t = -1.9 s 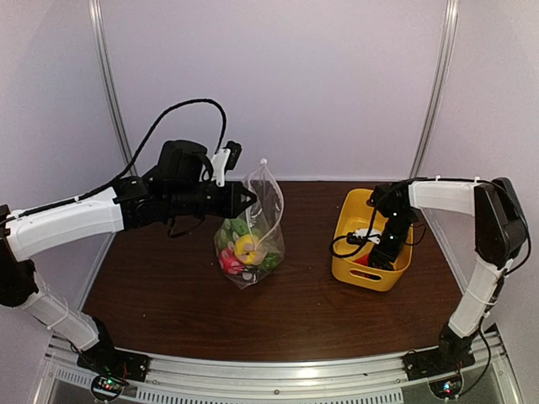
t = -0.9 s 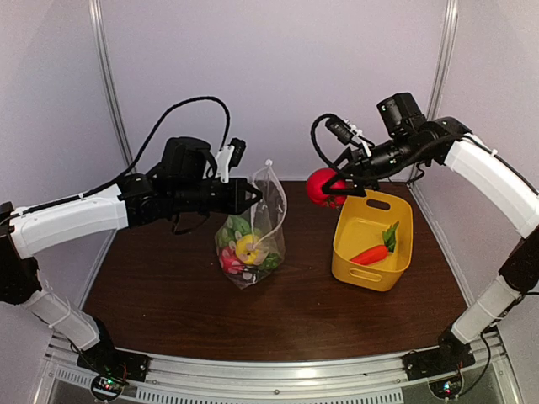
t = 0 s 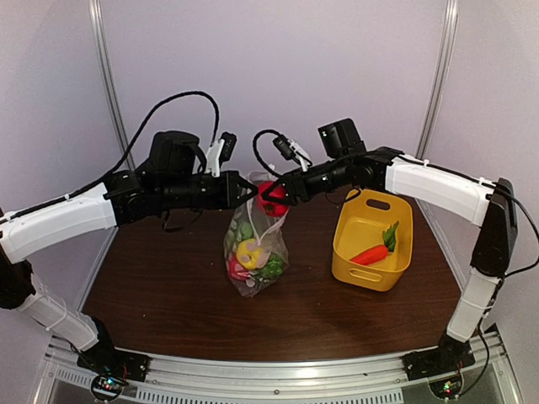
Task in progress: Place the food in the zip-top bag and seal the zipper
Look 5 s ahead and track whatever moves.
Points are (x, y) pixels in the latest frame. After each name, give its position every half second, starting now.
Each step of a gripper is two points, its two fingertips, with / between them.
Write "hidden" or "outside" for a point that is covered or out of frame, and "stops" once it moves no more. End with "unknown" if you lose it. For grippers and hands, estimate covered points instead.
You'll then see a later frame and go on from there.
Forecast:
red tomato: (273, 199) (260, 219) (260, 225) (273, 237) (276, 240) (276, 240) (276, 240) (279, 242) (280, 242) (277, 241) (274, 244)
orange carrot with green leaves: (376, 250) (376, 250) (376, 250) (376, 250) (375, 251) (373, 252) (373, 239) (359, 202) (308, 164) (279, 156) (264, 188)
robot's left gripper: (256, 191)/(257, 191) (253, 198)/(253, 198) (244, 192)/(244, 192) (252, 197)/(252, 197) (251, 199)/(251, 199) (249, 197)/(249, 197) (249, 197)/(249, 197) (257, 200)/(257, 200) (259, 200)/(259, 200) (257, 195)/(257, 195) (249, 192)/(249, 192)
robot's right gripper: (264, 197)/(275, 192) (261, 205)/(279, 190) (332, 186)/(349, 175) (366, 231)/(381, 225) (371, 244)/(371, 227) (371, 262)/(363, 245) (374, 259)/(369, 250) (370, 207)/(368, 195) (302, 158)/(300, 152) (276, 153)/(273, 149) (260, 197)/(260, 192)

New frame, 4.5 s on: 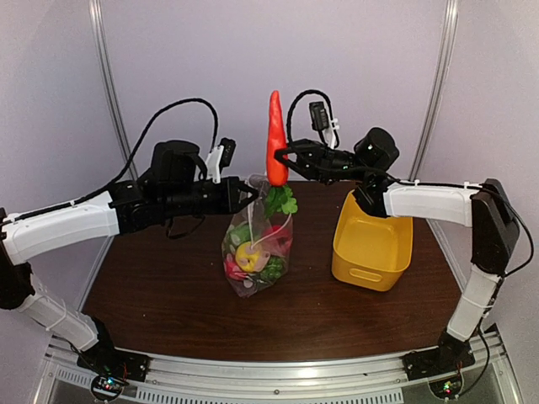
clear zip-top bag: (259, 240) (254, 242) (254, 242) (253, 240) (252, 234) (253, 227) (299, 192) (267, 228) (264, 231) (271, 243) (273, 256)
red tomato: (276, 241) (274, 244) (273, 244) (272, 244) (269, 239) (267, 234) (315, 192) (275, 250) (275, 257) (281, 275) (285, 295)
orange carrot with green leaves: (278, 157) (263, 191) (259, 218) (252, 231) (258, 222) (261, 212) (292, 190) (284, 227) (282, 231) (291, 250) (296, 270)
yellow toy fruit: (249, 257) (245, 258) (244, 258) (243, 257) (244, 252) (241, 251) (295, 217) (246, 240) (244, 244) (255, 257) (262, 270)
light green toy gourd: (242, 236) (237, 236) (236, 236) (235, 236) (233, 234) (237, 229) (305, 187) (254, 221) (254, 225) (269, 237) (278, 253)
green toy grapes: (271, 268) (267, 270) (266, 270) (265, 270) (265, 265) (262, 264) (320, 218) (254, 264) (250, 269) (256, 283) (258, 300)
pinkish red toy fruit: (236, 268) (235, 269) (234, 269) (233, 269) (234, 267) (233, 267) (308, 234) (238, 254) (235, 256) (241, 260) hidden
robot's left gripper: (256, 194)/(256, 194) (248, 192)/(248, 192) (244, 193)/(244, 193) (243, 193)/(243, 193) (248, 182)/(248, 182) (244, 181)/(244, 181) (277, 166)/(277, 166) (261, 181)/(261, 181) (260, 183)/(260, 183) (264, 191)/(264, 191) (266, 206)/(266, 206)
robot's right gripper: (275, 155)/(272, 152) (259, 199)/(260, 194) (259, 208)/(267, 192) (274, 215)/(286, 202) (272, 203)/(281, 196) (281, 196)/(282, 196) (289, 153)/(289, 153) (293, 166)/(301, 162) (297, 196)/(300, 179) (329, 187)/(331, 167) (318, 239)/(310, 214)

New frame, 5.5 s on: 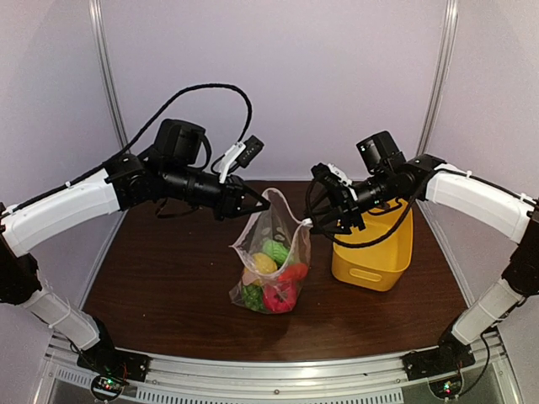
clear zip-top bag: (272, 257) (272, 257) (272, 257) (271, 255) (271, 241) (285, 242) (286, 242) (286, 244) (286, 245) (288, 240) (277, 241)
red tomato: (280, 295) (279, 295) (279, 295) (279, 295) (275, 282) (283, 277) (284, 278) (285, 280) (285, 280) (283, 273) (273, 273)
orange carrot with green leaves: (292, 273) (292, 273) (291, 273) (292, 272) (283, 257) (289, 252) (289, 252) (290, 254) (290, 254) (291, 247) (279, 247)
yellow toy fruit: (261, 268) (261, 268) (260, 268) (259, 268) (263, 262) (275, 258) (275, 258) (276, 260) (276, 260) (275, 254) (264, 252)
light green toy gourd: (276, 252) (276, 252) (275, 252) (275, 250) (290, 249) (308, 250) (308, 250) (308, 251) (308, 251) (307, 247) (298, 245)
green toy grapes: (253, 296) (253, 296) (253, 296) (253, 296) (254, 290) (269, 287) (269, 287) (270, 288) (270, 288) (266, 284) (260, 284)
robot's left gripper: (268, 206)/(268, 206) (268, 207)/(268, 207) (263, 205)/(263, 205) (264, 204)/(264, 205) (246, 158)/(260, 174) (293, 181)/(304, 194) (305, 182)/(310, 189) (307, 186)/(310, 190) (307, 188)/(308, 190) (286, 192)/(287, 194) (246, 208)/(247, 210)
robot's right gripper: (310, 231)/(305, 216) (309, 237)/(301, 219) (309, 235)/(304, 222) (303, 223)/(303, 223) (304, 198)/(304, 198) (307, 193)/(307, 193) (307, 194)/(307, 194) (308, 198)/(308, 198) (309, 197)/(309, 197) (318, 194)/(318, 194) (339, 186)/(339, 186)

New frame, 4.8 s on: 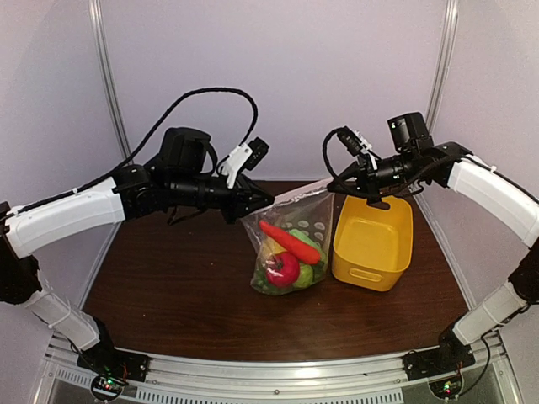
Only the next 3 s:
clear zip-top bag: (289, 237) (266, 243) (272, 242) (277, 238) (279, 235) (279, 226) (280, 204)
red tomato: (282, 269) (264, 275) (268, 274) (272, 269) (275, 265) (274, 254) (270, 225)
orange carrot with green leaves: (291, 243) (267, 250) (272, 248) (279, 243) (283, 239) (282, 229) (281, 203)
yellow toy fruit: (274, 250) (254, 252) (258, 252) (264, 249) (267, 246) (268, 236) (269, 209)
light green toy gourd: (306, 245) (290, 247) (291, 246) (296, 243) (301, 242) (301, 234) (301, 211)
green toy grapes: (264, 281) (253, 285) (252, 284) (256, 280) (259, 278) (259, 267) (259, 241)
robot's left gripper: (270, 198)/(271, 200) (229, 214)/(230, 216) (247, 207)/(248, 209) (246, 205)/(248, 206) (223, 207)/(224, 209) (222, 206)/(223, 208) (236, 178)/(238, 180)
robot's right gripper: (329, 188)/(329, 188) (339, 187)/(339, 185) (300, 204)/(299, 192) (303, 194)/(303, 194) (312, 185)/(312, 185) (311, 185)/(311, 184) (309, 171)/(309, 170)

